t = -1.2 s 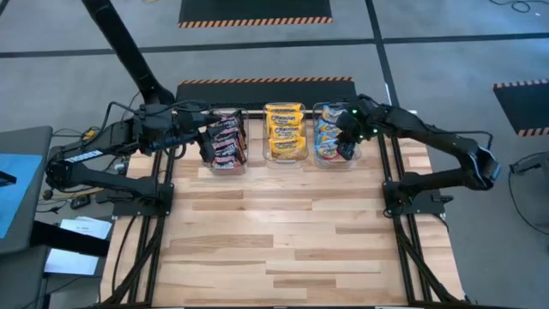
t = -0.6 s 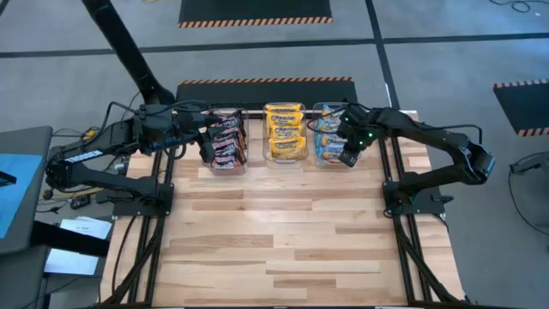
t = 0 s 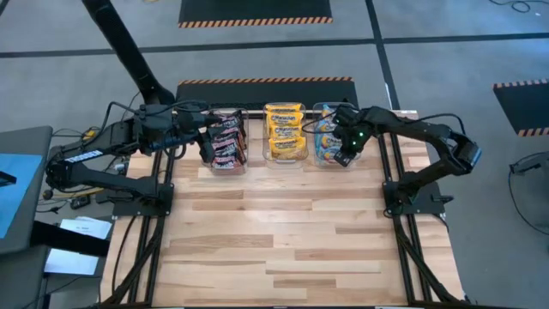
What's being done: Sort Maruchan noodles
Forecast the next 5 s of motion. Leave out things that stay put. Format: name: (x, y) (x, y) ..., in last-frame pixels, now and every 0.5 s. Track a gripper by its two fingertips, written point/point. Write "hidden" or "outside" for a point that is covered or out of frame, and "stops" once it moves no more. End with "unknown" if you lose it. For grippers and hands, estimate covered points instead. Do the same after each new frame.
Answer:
robot's left gripper: (222, 119)/(226, 126) (222, 120)/(226, 127) (222, 120)/(226, 127) (217, 122)/(221, 129) (213, 122)/(217, 129) (196, 129)/(199, 136) (205, 143)/(208, 149) (213, 156)/(216, 162) (217, 167)/(219, 173) stops
robot's right gripper: (344, 157)/(346, 154) (342, 151)/(344, 148) (345, 151)/(347, 149) (348, 153)/(351, 151) (348, 147)/(350, 145) (341, 132)/(343, 129) (340, 129)/(341, 126) (339, 130)/(340, 128) (336, 144)/(336, 141) (347, 144)/(347, 141) (362, 142)/(363, 138)

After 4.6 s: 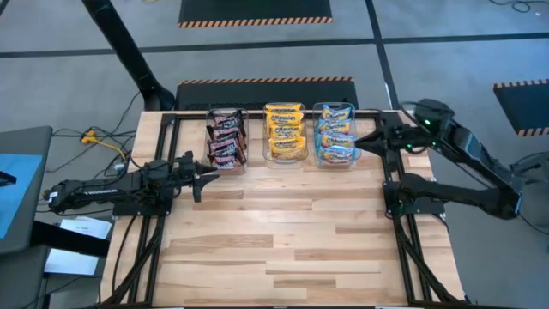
robot's right gripper: (353, 145)/(352, 141) (361, 143)/(363, 140) (350, 153)/(351, 151) (345, 162)/(346, 159) (345, 163)/(345, 160) (344, 182)/(344, 179) (345, 188)/(344, 185) stops

